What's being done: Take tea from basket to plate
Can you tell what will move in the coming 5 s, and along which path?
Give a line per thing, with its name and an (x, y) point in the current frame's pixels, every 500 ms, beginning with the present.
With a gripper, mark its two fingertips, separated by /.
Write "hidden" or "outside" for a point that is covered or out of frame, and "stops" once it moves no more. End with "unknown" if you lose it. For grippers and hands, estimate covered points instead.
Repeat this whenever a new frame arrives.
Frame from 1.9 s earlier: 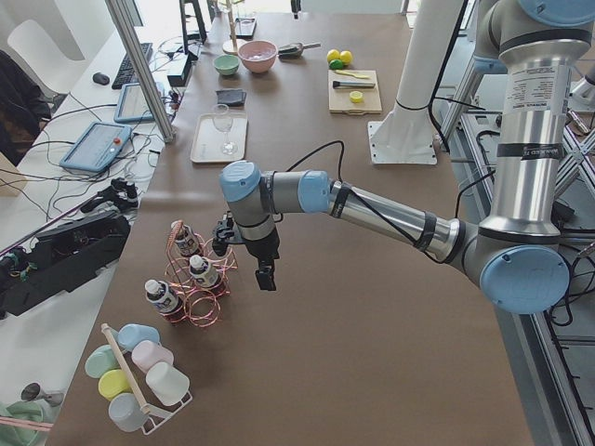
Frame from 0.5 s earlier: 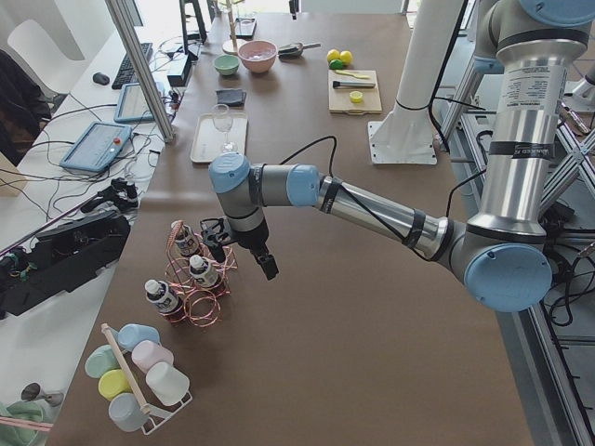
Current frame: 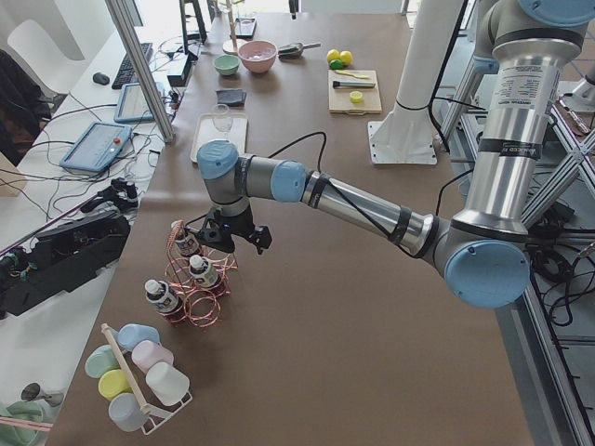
copper wire basket: (199, 277) (199, 277) (199, 277) (199, 277) (199, 277) (199, 277) (199, 277) (199, 277) (199, 277) (213, 258) (246, 213)
tea bottle: (189, 244) (189, 244) (189, 244) (189, 244) (189, 244) (189, 244) (189, 244) (189, 244) (189, 244) (201, 227) (228, 186)
tea bottle: (206, 275) (206, 275) (206, 275) (206, 275) (206, 275) (206, 275) (206, 275) (206, 275) (206, 275) (221, 255) (255, 209)
tea bottle: (165, 300) (165, 300) (165, 300) (165, 300) (165, 300) (165, 300) (165, 300) (165, 300) (165, 300) (183, 280) (224, 234)
robot's left gripper: (261, 254)/(232, 243) (251, 249)/(218, 244) (239, 246)/(205, 242) (211, 241)/(176, 238) (201, 241)/(167, 239) (191, 243)/(158, 240) (190, 242)/(158, 239) (190, 242)/(160, 239) (186, 243)/(167, 242) (183, 227)/(175, 226) (220, 159)/(211, 160)

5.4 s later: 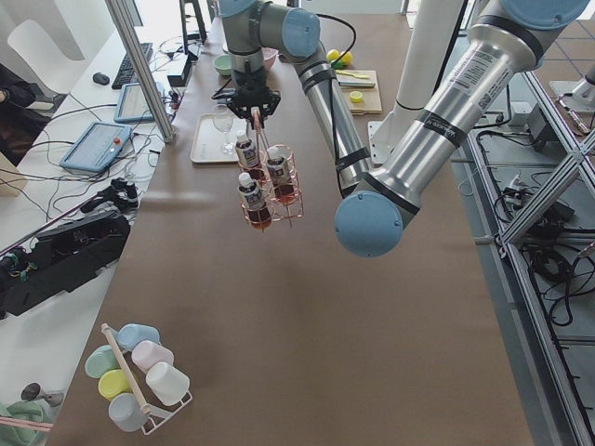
copper wire basket: (270, 180) (300, 152) (314, 138) (320, 131) (320, 127) stops
tea bottle: (248, 156) (283, 128) (301, 114) (309, 107) (309, 105) (306, 103) stops
tea bottle: (280, 176) (310, 147) (325, 133) (331, 127) (330, 123) (328, 119) stops
tea bottle: (254, 201) (286, 170) (300, 152) (306, 142) (307, 138) stops
robot's left gripper: (264, 127)/(256, 128) (301, 100)/(295, 102) (313, 91)/(307, 92) (321, 91)/(315, 92) (321, 82)/(315, 83) (321, 81)/(315, 82) (322, 86)/(316, 87) (321, 89)/(315, 90) (319, 90)/(313, 91) (319, 88)/(313, 89) (317, 84)/(311, 85)
robot's right gripper: (292, 23)/(293, 14) (291, 24)/(292, 14) (291, 26)/(291, 17) (292, 29)/(291, 20) (290, 28)/(289, 18) (290, 27)/(289, 18) (288, 27)/(288, 18) (284, 22)/(286, 14) (284, 20)/(287, 12) (282, 19)/(285, 11) (275, 21)/(276, 15)

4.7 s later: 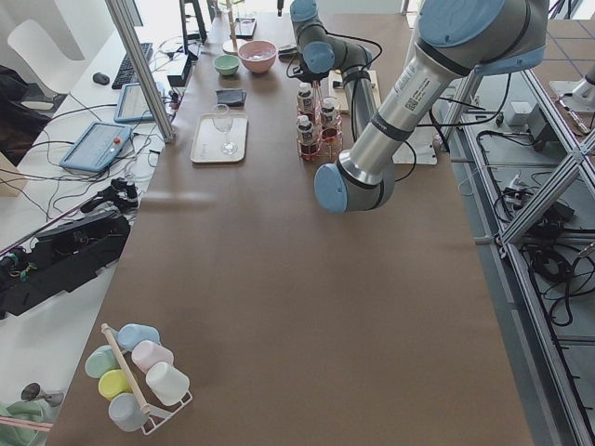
robot's right gripper: (279, 18)/(281, 11) (273, 27)/(273, 21) (274, 42)/(269, 37) (283, 45)/(274, 45) (302, 61)/(290, 64) (311, 78)/(296, 77) (308, 86)/(292, 80) (308, 91)/(293, 84) (305, 91)/(290, 84) (298, 90)/(290, 87) (297, 90)/(290, 87)

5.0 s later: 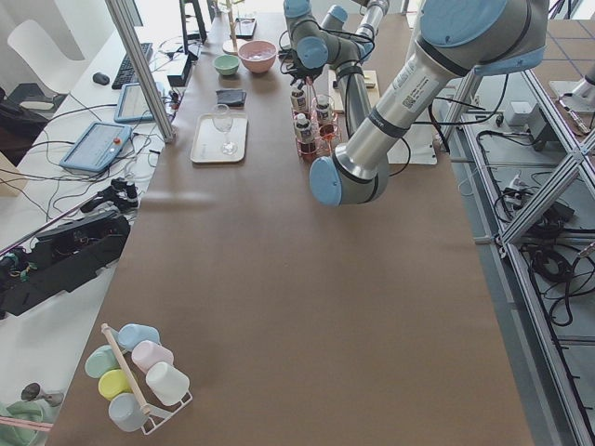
copper wire basket: (315, 124) (314, 124) (313, 124) (311, 124) (308, 123) (302, 127) (280, 157) (258, 186) (237, 214) (236, 248) (204, 261)
tea bottle: (299, 103) (296, 97) (292, 91) (288, 85) (274, 70) (260, 57) (245, 51) (230, 46) (221, 61) (217, 93) (218, 100)
tea bottle: (324, 116) (323, 115) (321, 114) (319, 113) (316, 113) (310, 119) (288, 149) (266, 180) (246, 210) (242, 245) (213, 261)
tea bottle: (304, 136) (304, 136) (305, 136) (305, 137) (301, 138) (292, 143) (263, 172) (233, 200) (207, 227) (198, 260) (169, 283)
robot's left gripper: (311, 83)/(306, 85) (311, 84)/(305, 85) (309, 84)/(304, 85) (308, 84)/(302, 86) (304, 83)/(299, 84) (293, 81)/(287, 82) (262, 80)/(254, 81) (240, 132)/(232, 131) (232, 159)/(224, 156) (212, 197)/(205, 194) (179, 228)/(170, 225)
robot's right gripper: (297, 90)/(290, 87) (296, 89)/(291, 87) (293, 80)/(288, 77) (285, 59)/(280, 57) (272, 38)/(267, 36) (255, 33)/(251, 30) (230, 41)/(227, 38) (209, 54)/(207, 51) (208, 67)/(207, 64) (209, 77)/(208, 73) (214, 85)/(213, 81)

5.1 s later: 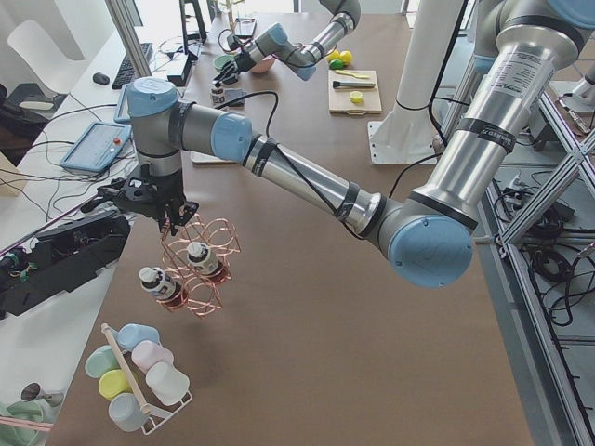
copper wire basket: (197, 263) (185, 272) (184, 258) (184, 243) (184, 232) stops
tea bottle: (207, 263) (196, 267) (196, 255) (197, 242) (196, 231) stops
tea bottle: (164, 287) (155, 298) (156, 281) (157, 260) (158, 245) stops
robot's left gripper: (174, 234)/(165, 231) (159, 239)/(149, 237) (154, 230)/(145, 229) (154, 220)/(144, 219) (169, 220)/(137, 214) (176, 221)/(138, 215) (189, 222)/(154, 214) (213, 224)/(180, 214) (235, 234)/(209, 218) (245, 243)/(228, 220) (253, 253)/(241, 229)
robot's right gripper: (215, 86)/(214, 82) (217, 88)/(216, 83) (219, 87)/(217, 79) (217, 76)/(213, 65) (223, 53)/(219, 46) (240, 44)/(237, 39) (254, 47)/(252, 42) (262, 41)/(261, 34) (272, 27)/(272, 19) (280, 16)/(282, 8) (284, 18)/(286, 10)

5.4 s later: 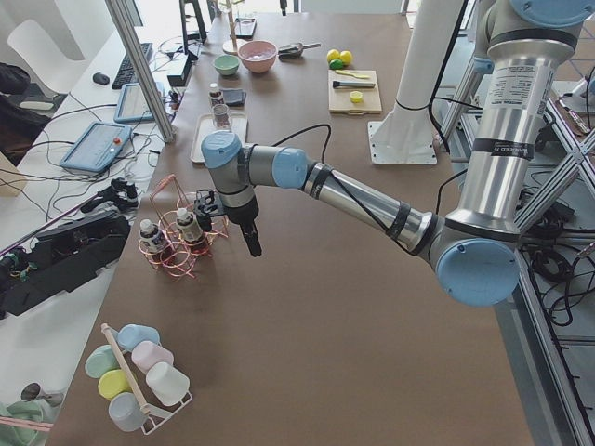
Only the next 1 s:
robot's left gripper: (257, 255)/(250, 230) (260, 257)/(261, 231) (270, 275)/(277, 246)

